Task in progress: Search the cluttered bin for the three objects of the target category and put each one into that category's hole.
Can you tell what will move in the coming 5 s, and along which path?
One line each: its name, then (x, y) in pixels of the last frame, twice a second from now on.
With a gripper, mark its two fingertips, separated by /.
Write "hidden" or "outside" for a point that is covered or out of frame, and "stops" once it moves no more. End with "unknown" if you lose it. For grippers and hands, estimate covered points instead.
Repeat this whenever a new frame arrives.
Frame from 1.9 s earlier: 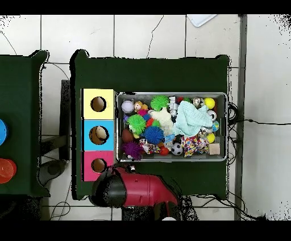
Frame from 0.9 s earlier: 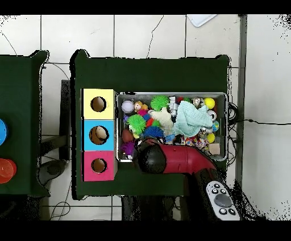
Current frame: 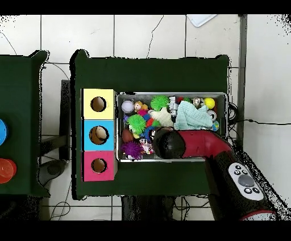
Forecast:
gripper: (157, 130)/(165, 128) (171, 136)/(180, 135) (170, 149)/(178, 146) (161, 159)/(169, 156) (161, 159)/(168, 155) (162, 155)/(169, 151) (160, 151)/(167, 147) (158, 148)/(166, 144) (162, 148)/(169, 144) (161, 146)/(169, 142) (159, 139)/(167, 135)

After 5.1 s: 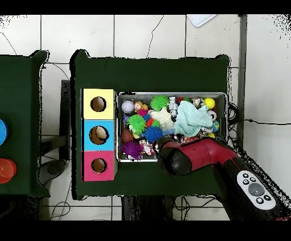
blue spiky ball with eyes: (154, 135) (154, 135) (154, 135) (153, 135) (154, 135) (154, 135) (154, 138) hidden (133, 164) (126, 171) (125, 173)
cream cloth: (163, 120) (163, 120) (163, 120) (163, 120) (163, 120) (163, 120) (163, 123) (163, 126) stops
gripper: (160, 138)/(167, 133) (161, 135)/(169, 130) (166, 131)/(174, 127) (165, 133)/(172, 129) (168, 132)/(170, 131) (169, 131)/(171, 130) (167, 140)/(168, 139) (144, 156)/(146, 155) (125, 166)/(126, 165) (134, 167)/(134, 167) (153, 170)/(153, 170)

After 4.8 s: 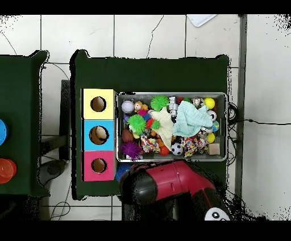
gripper: (146, 167)/(146, 167) (157, 174)/(157, 174) (157, 173)/(157, 173) (159, 167)/(159, 167) (160, 160)/(160, 160) (166, 167)/(166, 167) (175, 169)/(181, 166) (178, 166)/(186, 163) (179, 159)/(187, 156) (178, 152)/(186, 149) (177, 146)/(185, 143)

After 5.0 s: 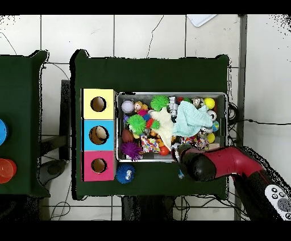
gripper: (177, 146)/(185, 143) (183, 148)/(192, 145) (198, 152)/(207, 149) (191, 159)/(199, 156) (177, 169)/(184, 164) (176, 176)/(183, 171) (178, 176)/(185, 171) (179, 178)/(186, 173) (180, 179)/(187, 174) (179, 180)/(185, 175) (180, 178)/(187, 173)

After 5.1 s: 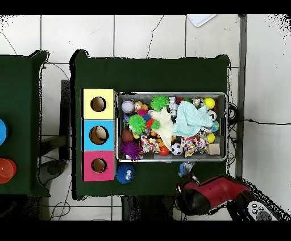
gripper: (181, 178)/(188, 173) (187, 177)/(193, 172) (186, 170)/(193, 166) (185, 164)/(192, 161) (184, 164)/(192, 162) (183, 163)/(191, 161) (183, 161)/(191, 159) (190, 159)/(190, 159) (190, 159)/(190, 159) (185, 170)/(185, 170) (175, 187)/(175, 187)

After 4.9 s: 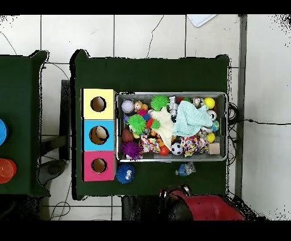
gripper: (176, 185)/(176, 185) (165, 192)/(165, 192) (162, 194)/(170, 191) (167, 189)/(175, 187) (171, 185)/(179, 183) (175, 181)/(183, 178) (179, 176)/(187, 174) (182, 173)/(190, 171) (183, 173)/(190, 171) (184, 177)/(192, 174) (185, 178)/(193, 176)

